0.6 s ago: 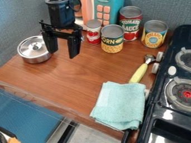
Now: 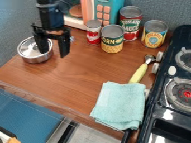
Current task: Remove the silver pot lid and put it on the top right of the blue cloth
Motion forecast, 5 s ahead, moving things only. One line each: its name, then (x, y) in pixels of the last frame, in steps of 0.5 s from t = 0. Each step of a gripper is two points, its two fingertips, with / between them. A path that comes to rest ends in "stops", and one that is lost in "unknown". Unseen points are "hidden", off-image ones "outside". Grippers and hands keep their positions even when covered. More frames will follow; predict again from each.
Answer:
silver pot lid: (35, 47) (36, 46) (37, 46) (38, 45) (38, 45) (38, 44) (37, 46) (36, 47) (36, 47) (38, 47) (39, 43)
black robot gripper: (44, 53)/(63, 57) (40, 51)/(59, 55) (36, 49)/(54, 52) (32, 47)/(50, 50) (32, 47)/(50, 49) (30, 45)/(48, 48) (27, 43)/(45, 46) (27, 45)/(45, 48) (30, 46)/(42, 48) (33, 45)/(41, 47) (34, 41)/(42, 43)

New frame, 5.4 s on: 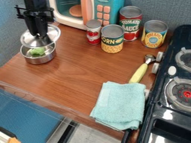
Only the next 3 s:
silver pot lid: (40, 36) (61, 49) (76, 59) (91, 69) (92, 71) (89, 72) (87, 73)
black robot gripper: (34, 35)/(42, 36) (55, 47)/(63, 49) (71, 58)/(78, 60) (86, 68)/(93, 70) (87, 71)/(94, 73) (85, 72)/(91, 74) (83, 73)/(90, 75)

